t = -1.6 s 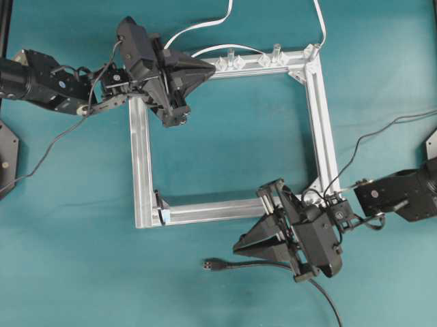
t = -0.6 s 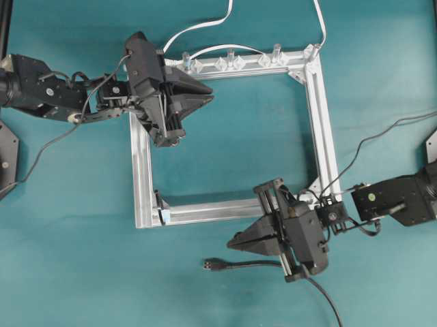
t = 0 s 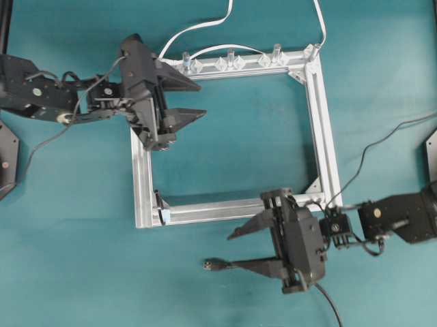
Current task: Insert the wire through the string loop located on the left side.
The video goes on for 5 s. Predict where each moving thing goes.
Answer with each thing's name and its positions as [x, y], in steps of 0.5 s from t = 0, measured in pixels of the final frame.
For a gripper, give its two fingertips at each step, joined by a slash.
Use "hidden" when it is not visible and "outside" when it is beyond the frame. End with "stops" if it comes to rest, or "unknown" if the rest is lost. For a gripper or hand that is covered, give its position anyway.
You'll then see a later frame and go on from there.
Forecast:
robot's left gripper: [200, 83]/[208, 117] [189, 90]/[197, 125] [184, 95]/[192, 130] [183, 101]/[190, 136] [184, 104]/[190, 139] [183, 110]/[189, 146] [184, 111]/[189, 146] stops
robot's right gripper: [235, 268]/[229, 237] [230, 272]/[227, 240] [227, 275]/[224, 244] [234, 283]/[230, 252] [233, 285]/[228, 255] [235, 284]/[231, 255] [234, 276]/[231, 255] [234, 268]/[233, 262] stops

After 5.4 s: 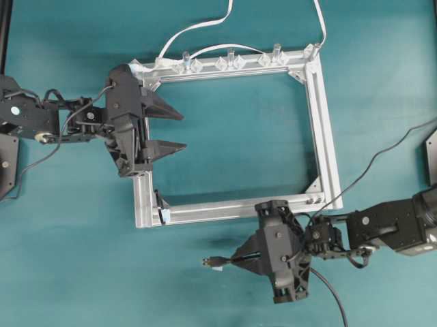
black USB cable: [290, 260] [292, 248] [295, 233] [296, 225] [295, 220] [294, 217] [294, 217] [291, 216] [287, 215] [280, 215] [271, 216]
robot's left gripper: [182, 114]/[186, 150] [181, 115]/[185, 152] [164, 116]/[168, 153] [144, 123]/[147, 160] [133, 127]/[135, 164] [119, 127]/[120, 165] [118, 127]/[119, 165] [119, 136]/[118, 174] [117, 147]/[115, 185] [115, 150]/[112, 188] [115, 151]/[112, 189]
robot's right gripper: [232, 265]/[232, 259] [227, 248]/[227, 242] [224, 229]/[224, 223] [222, 218]/[222, 212] [220, 209]/[219, 203] [219, 208]/[219, 202] [219, 208]/[218, 202] [218, 208]/[217, 202] [213, 206]/[212, 200] [202, 207]/[202, 201] [192, 207]/[192, 201]

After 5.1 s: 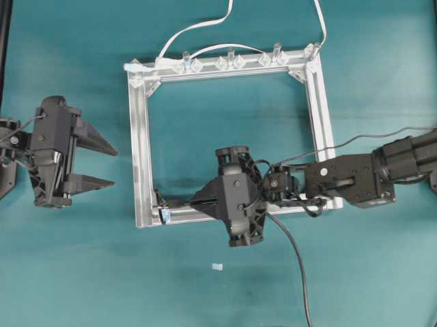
black USB cable: [269, 216] [261, 218] [253, 217] [250, 216] stops
robot's left gripper: [115, 151]/[112, 188] [116, 150]/[113, 188] [118, 150]/[114, 189] [118, 153]/[114, 191] [114, 158]/[109, 196] [118, 162]/[112, 201] [116, 166]/[113, 204] [137, 176]/[134, 221] [153, 181]/[151, 225] [154, 198]/[153, 211] [154, 198]/[153, 212]
robot's right gripper: [190, 207]/[190, 201] [180, 210]/[180, 204] [172, 210]/[171, 204] [169, 208]/[168, 202] [162, 209]/[161, 203] stops

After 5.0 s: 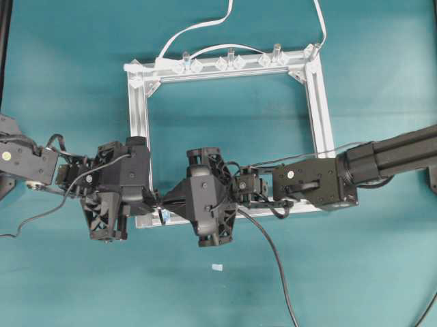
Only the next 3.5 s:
black USB cable: [247, 215] [247, 215] [246, 215] [241, 218] [238, 230] [241, 249] [238, 252] [236, 253]
robot's left gripper: [154, 198]/[153, 212] [154, 199]/[153, 212] [154, 198]/[153, 212] [142, 197]/[141, 211] [125, 202]/[123, 215] [108, 198]/[106, 212] [96, 205]/[95, 218] [96, 195]/[93, 227]
robot's right gripper: [161, 207]/[160, 201] [161, 212]/[161, 198] [166, 229]/[164, 182] stops

